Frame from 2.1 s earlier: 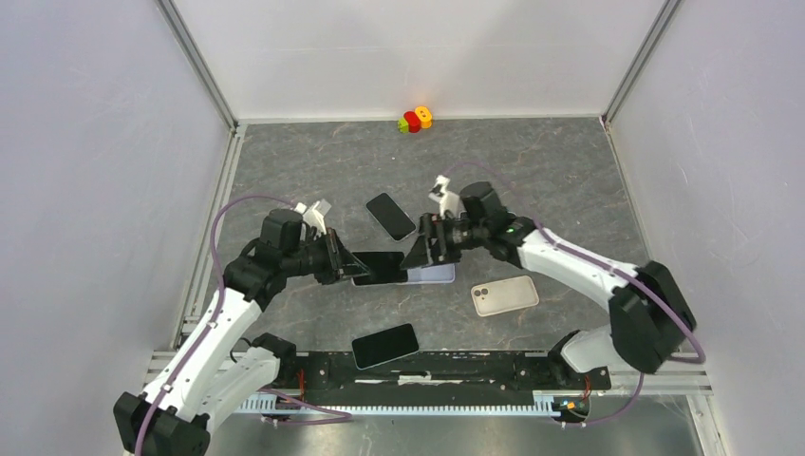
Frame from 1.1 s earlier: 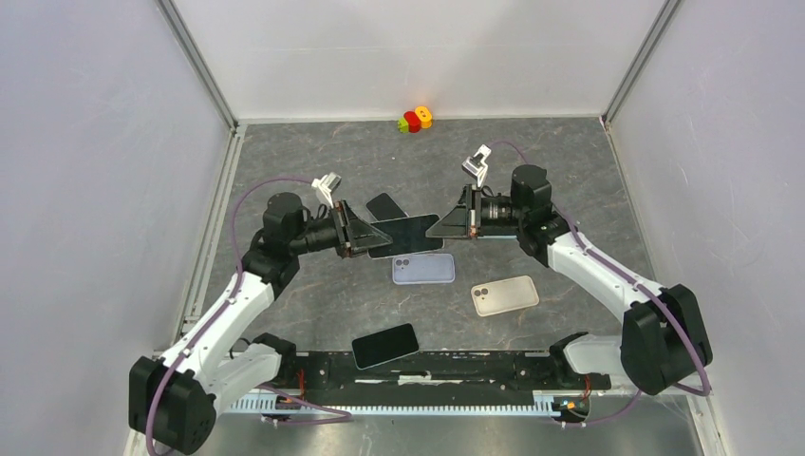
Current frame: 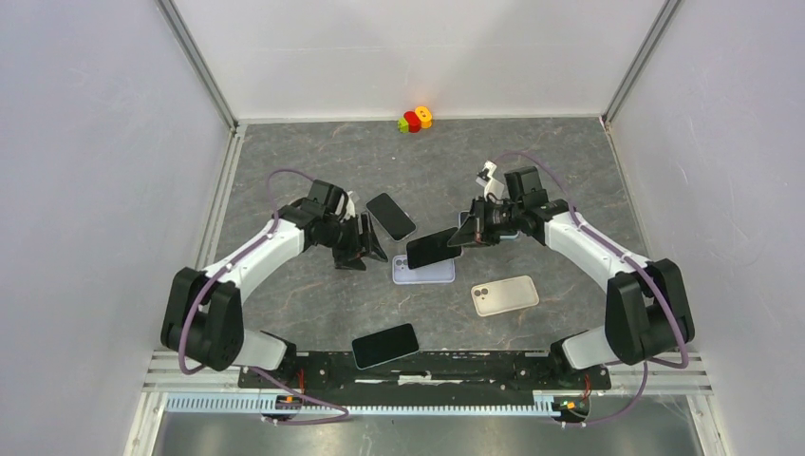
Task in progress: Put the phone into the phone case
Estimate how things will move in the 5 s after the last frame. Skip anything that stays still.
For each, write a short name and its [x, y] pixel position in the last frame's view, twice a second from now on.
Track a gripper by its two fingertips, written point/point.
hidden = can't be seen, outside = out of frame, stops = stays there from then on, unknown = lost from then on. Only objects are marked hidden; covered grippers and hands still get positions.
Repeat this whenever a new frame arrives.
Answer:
black smartphone: [434, 248] [429, 253] [423, 259] [422, 261] [419, 262] stops
robot's left gripper: [367, 267]/[386, 259] [377, 267]/[395, 260] [383, 267]/[399, 261] [394, 268]/[405, 265] [392, 269]/[404, 266] [392, 251]/[401, 250] [419, 268]/[424, 267] [415, 270]/[415, 270] stops
robot's right gripper: [451, 244]/[451, 244] [445, 248]/[445, 248] [440, 254]/[440, 254] [439, 258]/[439, 258] [436, 260]/[436, 260] [435, 262]/[435, 262] [432, 267]/[436, 268] [425, 268]/[439, 267] [432, 269]/[446, 264] [449, 264]/[460, 260] [443, 270]/[449, 270]

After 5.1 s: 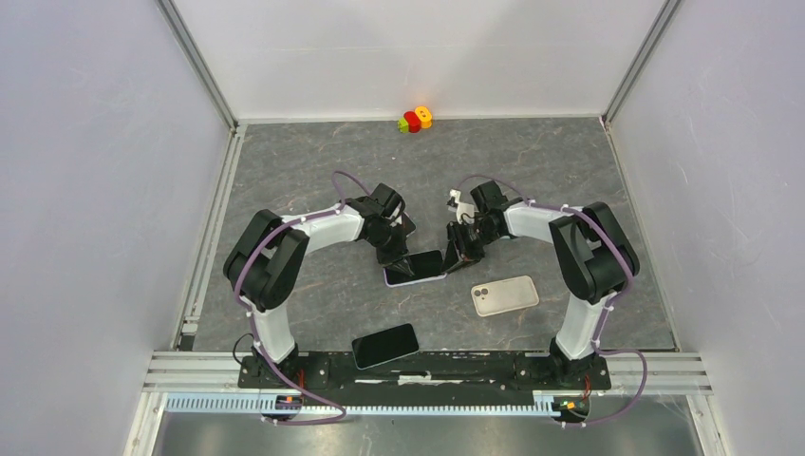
black smartphone: [415, 267] [415, 267] [415, 267] [415, 267] [415, 267] [415, 267] [415, 267] [415, 267] [417, 266] [466, 254] [474, 254]
lavender phone case: [415, 268] [415, 268] [415, 268] [415, 268] [415, 268] [415, 268] [415, 268] [415, 268] [417, 267] [466, 256] [474, 256]
robot's left gripper: [413, 272]/[413, 272] [413, 273]/[413, 273] [415, 267]/[415, 267] [424, 258]/[424, 258] [428, 259]/[428, 259] [430, 257]/[430, 257] [403, 257]/[421, 254] [369, 294]/[390, 287] [386, 277]/[403, 269] [438, 264]/[453, 257] [426, 255]/[446, 249]
robot's right gripper: [443, 270]/[448, 270] [445, 271]/[447, 271] [445, 263]/[456, 260] [443, 254]/[451, 253] [441, 257]/[444, 257] [442, 257]/[443, 256] [443, 251]/[448, 249] [474, 257]/[490, 254] [520, 267]/[540, 263] [531, 291]/[542, 290] [527, 294]/[532, 293]

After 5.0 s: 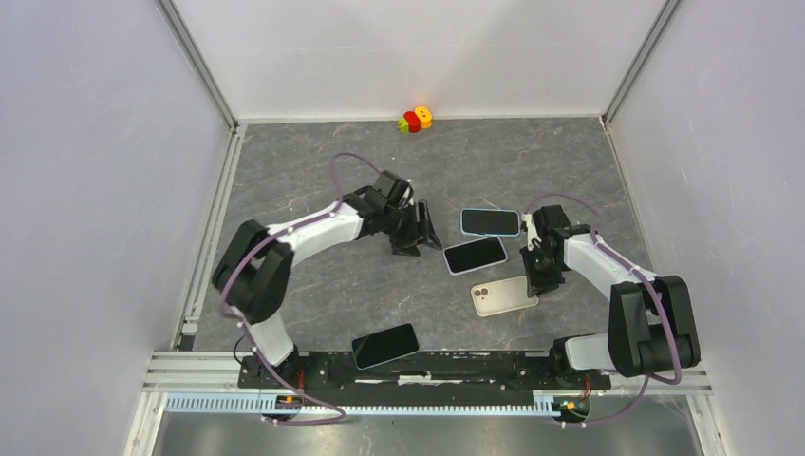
beige phone case: [504, 296] [490, 298] [467, 301] [447, 304] stops
black smartphone: [385, 345] [385, 345] [385, 345] [385, 345] [385, 345] [385, 345] [386, 345] [388, 341] [393, 331] [401, 288] [411, 240]
robot's left gripper: [421, 254]/[441, 248] [368, 276]/[397, 269] [352, 288]/[383, 280] [339, 305]/[372, 293] [339, 336]/[369, 318] [345, 351]/[369, 334] [356, 355]/[377, 338] [358, 346]/[374, 335] [387, 322]/[393, 317] [383, 302]/[385, 300] [403, 236]/[404, 235]
robot's right gripper: [527, 294]/[531, 294] [525, 293]/[528, 293] [483, 294]/[483, 294] [473, 294]/[480, 296] [448, 302]/[455, 301] [427, 331]/[433, 330] [413, 342]/[418, 341] [411, 341]/[418, 340] [404, 339]/[411, 336] [400, 303]/[415, 300] [439, 237]/[451, 240]

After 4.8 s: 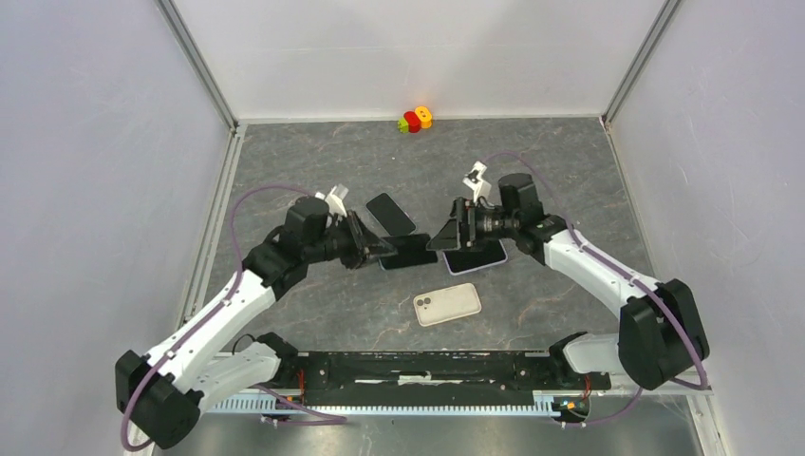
beige phone case: [447, 304] [447, 304] [447, 304] [447, 304] [447, 304] [447, 304] [447, 304] [443, 305] [433, 308] [420, 312] [414, 314]
black smartphone: [406, 251] [416, 238] [423, 234] [435, 249] [447, 271] [451, 291] [446, 299] [441, 301] [431, 305] [419, 310] [414, 312]
robot's left gripper: [394, 251]/[396, 250] [417, 225]/[418, 224] [413, 234]/[419, 227] [388, 261]/[403, 251] [369, 293]/[387, 283] [370, 294]/[389, 285] [374, 295]/[390, 286] [382, 296]/[398, 289] [387, 298]/[402, 291] [405, 306]/[419, 303] [406, 313]/[413, 311]
robot's right gripper: [428, 246]/[442, 247] [446, 220]/[451, 222] [448, 222]/[448, 222] [452, 239]/[452, 239] [463, 259]/[463, 259] [465, 279]/[465, 279] [460, 285]/[460, 285] [460, 291]/[460, 291] [441, 298]/[441, 298] [431, 303]/[431, 303] [427, 306]/[434, 306]

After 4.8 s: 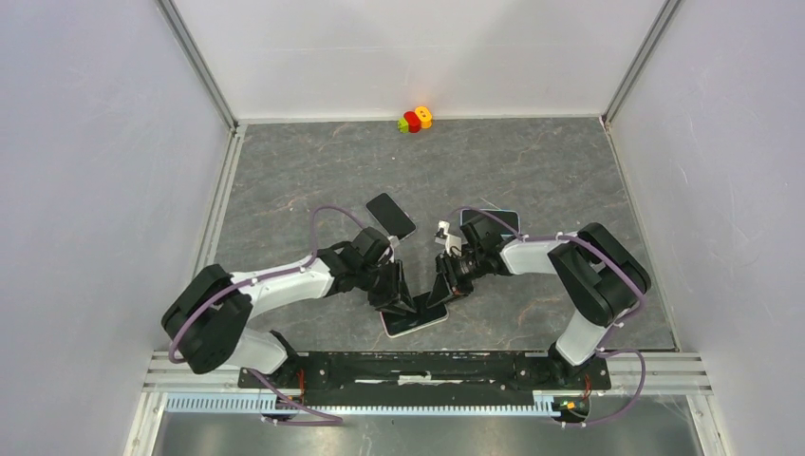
robot's left gripper: [407, 311]/[415, 308] [404, 315]/[406, 314] [403, 316]/[405, 315] [405, 316]/[407, 315] [405, 316]/[407, 316] [412, 310]/[414, 309] [419, 306]/[420, 306] [422, 304]/[422, 304] [427, 303]/[427, 303] [429, 304]/[429, 304] [416, 293]/[437, 289]
robot's right gripper: [429, 305]/[434, 306] [426, 308]/[438, 305] [434, 308]/[447, 302] [446, 304]/[460, 298] [446, 307]/[451, 305] [448, 308]/[449, 307] [449, 301]/[459, 297] [443, 297]/[451, 294] [440, 297]/[445, 296] [440, 299]/[441, 299] [444, 285]/[444, 285]

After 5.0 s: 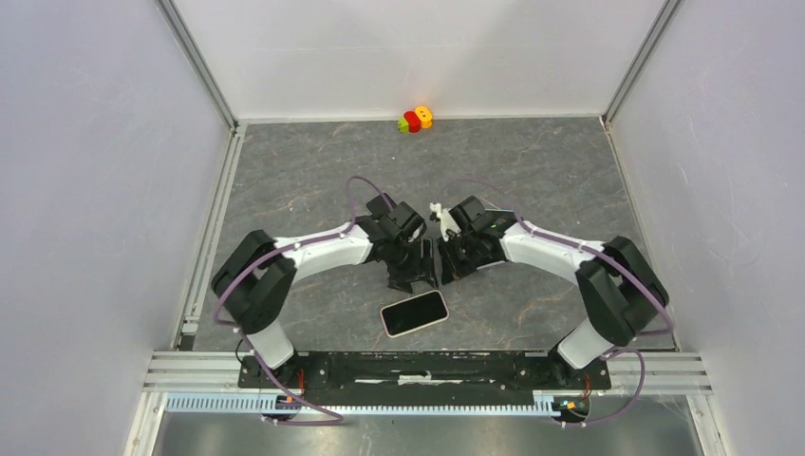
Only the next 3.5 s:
robot's left gripper: [413, 290]/[437, 286] [384, 254]/[405, 241] [357, 233]/[380, 228] [315, 228]/[348, 230] [300, 234]/[335, 236] [288, 238]/[321, 240] [295, 214]/[326, 221] [296, 219]/[327, 222]
robot's right gripper: [444, 280]/[445, 280] [454, 251]/[480, 247] [465, 240]/[494, 236] [512, 230]/[549, 228] [535, 244]/[572, 243] [559, 219]/[597, 227] [538, 219]/[576, 218] [538, 221]/[575, 219]

